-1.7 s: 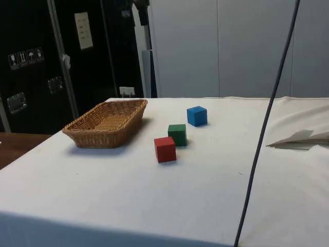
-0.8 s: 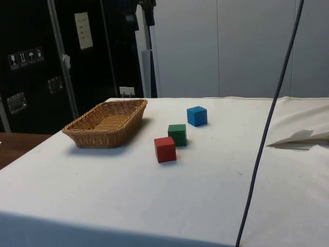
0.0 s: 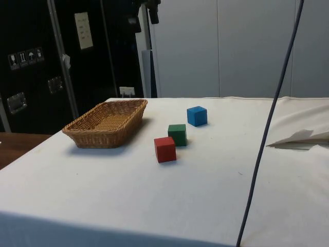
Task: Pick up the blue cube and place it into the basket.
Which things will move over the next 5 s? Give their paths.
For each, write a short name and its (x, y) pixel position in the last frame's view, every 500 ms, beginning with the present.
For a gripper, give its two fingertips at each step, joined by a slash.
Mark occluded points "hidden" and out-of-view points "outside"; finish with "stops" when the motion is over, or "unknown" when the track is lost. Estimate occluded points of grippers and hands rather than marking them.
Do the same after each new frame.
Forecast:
black two-finger gripper: (137, 31)/(155, 22) (141, 35)/(159, 27) (144, 39)/(163, 32) (154, 46)/(172, 40) (164, 55)/(182, 49) (170, 58)/(188, 51) (175, 61)/(193, 53) (181, 66)/(198, 57) (183, 71)/(201, 62) (185, 76)/(204, 67) (184, 85)/(204, 77)

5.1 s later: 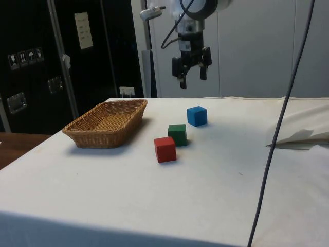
blue cube: (197, 116) (197, 116) (197, 116) (197, 116) (197, 116) (199, 115) (198, 110) (195, 98) (194, 85) (193, 76) (193, 69)
black two-finger gripper: (184, 87)/(204, 79) (184, 98)/(205, 90) (184, 109)/(205, 101) (183, 120)/(204, 111) (187, 122)/(207, 113) (191, 121)/(207, 113) (191, 116)/(205, 110) (188, 104)/(202, 98) (187, 90)/(201, 84) (186, 81)/(200, 75) (187, 74)/(200, 67)

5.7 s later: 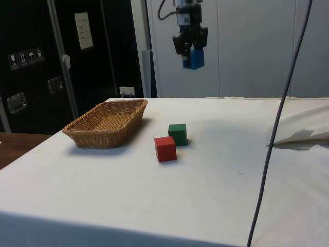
blue cube: (193, 59) (181, 60) (168, 60) (156, 61) (141, 64) (127, 68) (117, 77) (108, 88) (102, 98) (103, 109) (104, 119)
black two-finger gripper: (187, 65)/(199, 57) (175, 66)/(187, 58) (163, 67)/(174, 58) (151, 67)/(161, 59) (136, 70)/(147, 62) (122, 74)/(133, 66) (111, 83)/(122, 74) (102, 94)/(112, 85) (97, 105)/(106, 96) (98, 116)/(107, 106) (100, 125)/(108, 116)

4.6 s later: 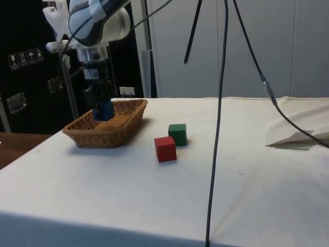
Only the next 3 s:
blue cube: (103, 111) (104, 121) stops
black two-finger gripper: (99, 118)/(107, 108) (100, 127)/(108, 118) (96, 125)/(111, 113) (92, 113)/(107, 105) (94, 96)/(109, 90) (96, 79)/(111, 74) (98, 61)/(113, 58)

